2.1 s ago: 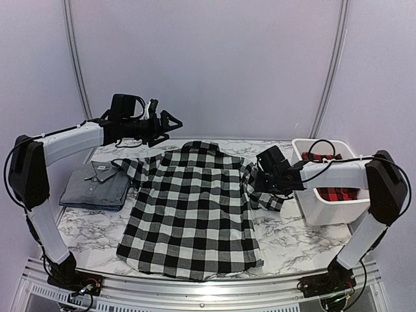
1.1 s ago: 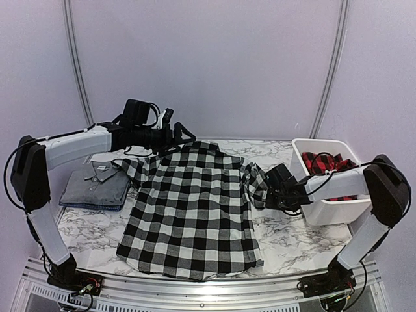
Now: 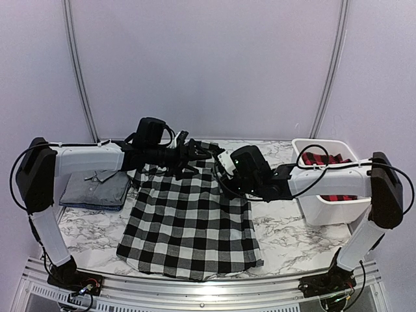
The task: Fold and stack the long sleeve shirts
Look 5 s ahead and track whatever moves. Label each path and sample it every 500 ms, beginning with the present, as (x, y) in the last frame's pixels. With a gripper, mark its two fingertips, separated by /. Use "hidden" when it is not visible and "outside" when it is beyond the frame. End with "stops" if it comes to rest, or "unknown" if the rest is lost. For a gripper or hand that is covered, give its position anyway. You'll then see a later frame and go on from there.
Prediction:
black and white plaid shirt: (190, 211) (190, 211) (190, 211) (191, 208) (191, 207) (190, 208) (190, 208) (190, 208) (187, 207) (182, 208) (177, 209)
robot's left gripper: (199, 172)/(211, 157) (205, 187)/(218, 177) (215, 177)/(215, 177) (223, 127)/(223, 127) (225, 106)/(225, 106) (215, 117)/(215, 117) (216, 115)/(216, 115) (218, 112)/(218, 112) (239, 95)/(239, 95) (210, 105)/(210, 105) (190, 98)/(190, 98)
robot's right gripper: (222, 179)/(222, 179) (215, 184)/(216, 183) (212, 185)/(222, 179) (251, 180)/(263, 180) (248, 188)/(257, 189) (245, 225)/(255, 225) (256, 255)/(264, 255) (259, 258)/(259, 258) (256, 264)/(256, 264) (220, 253)/(220, 253) (194, 258)/(194, 258)

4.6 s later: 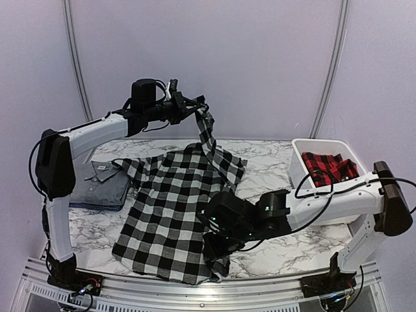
black and white plaid shirt: (180, 208) (175, 210) (173, 211) (172, 211) (172, 212) (172, 213) (172, 213) (172, 213) (178, 209) (187, 204) (188, 204)
robot's left gripper: (201, 106)/(201, 106) (184, 97)/(184, 97) (171, 109)/(171, 109) (163, 103)/(163, 103) (156, 112)/(156, 112) (155, 129)/(155, 129) (155, 129)/(155, 129) (156, 126)/(156, 126) (161, 131)/(161, 131) (168, 141)/(168, 141) (185, 147)/(185, 147)
robot's right gripper: (203, 254)/(203, 254) (192, 259)/(192, 259) (186, 260)/(186, 260) (187, 258)/(187, 258) (181, 262)/(185, 261) (218, 178)/(230, 180) (229, 163)/(237, 166) (227, 166)/(234, 169) (229, 154)/(229, 154) (235, 153)/(241, 155) (231, 138)/(241, 139)

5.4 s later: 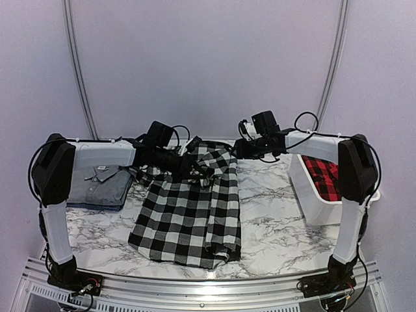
robot's left gripper: (206, 176)/(206, 176) (214, 207)/(215, 207) (219, 211)/(222, 211) (210, 212)/(220, 213) (187, 206)/(198, 206) (185, 202)/(197, 201) (183, 199)/(195, 197) (184, 198)/(195, 197) (196, 206)/(204, 205) (217, 232)/(222, 232) (215, 234)/(220, 234)
robot's right gripper: (231, 153)/(240, 154) (233, 166)/(243, 165) (232, 178)/(242, 177) (230, 193)/(241, 190) (217, 221)/(230, 215) (218, 234)/(225, 230) (230, 211)/(230, 211) (220, 235)/(231, 223) (226, 229)/(232, 227) (228, 241)/(234, 240) (232, 200)/(240, 200)

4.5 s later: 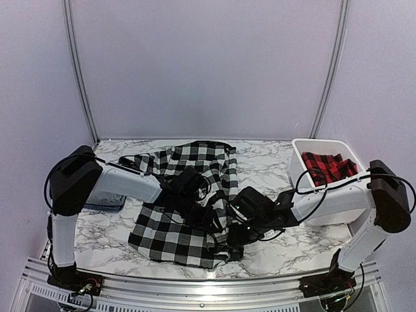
robot's left gripper: (217, 232)/(222, 231) (215, 234)/(220, 234) (227, 222)/(235, 226) (221, 233)/(232, 243) (222, 235)/(227, 240) (223, 210)/(225, 212) (198, 161)/(198, 161) (192, 151)/(192, 151) (203, 164)/(203, 164) (216, 185)/(216, 185) (227, 220)/(227, 220)
robot's right gripper: (228, 241)/(234, 240) (232, 200)/(240, 200) (239, 187)/(246, 188) (247, 186)/(254, 187) (247, 186)/(255, 187) (242, 185)/(250, 187) (231, 174)/(237, 175) (218, 170)/(223, 172) (217, 163)/(221, 165) (215, 156)/(219, 158) (220, 158)/(225, 161)

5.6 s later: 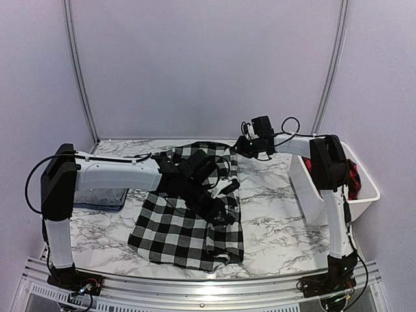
black and white plaid shirt: (189, 206) (189, 206) (189, 206) (189, 206) (189, 205) (189, 205) (189, 205) (189, 205) (189, 205) (191, 204) (207, 199)
robot's left gripper: (227, 224)/(228, 224) (219, 226)/(229, 232) (203, 189)/(209, 190) (208, 177)/(209, 177) (203, 183)/(204, 183) (197, 178)/(198, 177) (178, 177)/(180, 177) (166, 195)/(168, 194) (165, 193)/(168, 193) (165, 191)/(169, 190) (168, 191)/(172, 190)
robot's right gripper: (233, 150)/(238, 152) (239, 152)/(245, 154) (228, 148)/(230, 148) (220, 157)/(221, 158) (226, 154)/(228, 155) (225, 145)/(230, 146) (217, 213)/(222, 212) (221, 236)/(226, 234) (213, 203)/(219, 202) (220, 202)/(225, 202) (239, 192)/(244, 192)

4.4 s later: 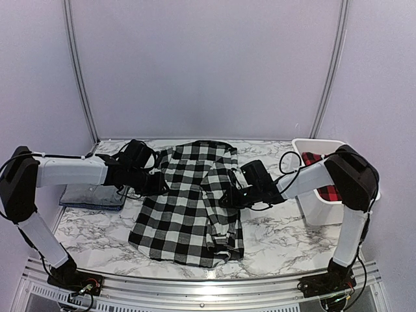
black and white plaid shirt: (189, 205) (205, 200) (209, 199) (209, 199) (209, 199) (209, 199) (211, 200) (213, 202) stops
robot's left gripper: (165, 191)/(169, 190) (168, 191)/(172, 190) (140, 170)/(147, 169) (117, 158)/(124, 155) (118, 166)/(126, 162) (126, 165)/(127, 165) (176, 163)/(176, 163) (182, 170)/(192, 170) (167, 176)/(174, 175) (172, 176)/(178, 175) (173, 176)/(178, 175)
robot's right gripper: (220, 202)/(224, 202) (239, 192)/(244, 192) (232, 202)/(237, 201) (241, 225)/(248, 225) (240, 219)/(246, 218) (240, 210)/(247, 210) (241, 200)/(248, 200) (243, 198)/(250, 197) (241, 194)/(248, 194) (239, 187)/(251, 187) (235, 176)/(246, 177)

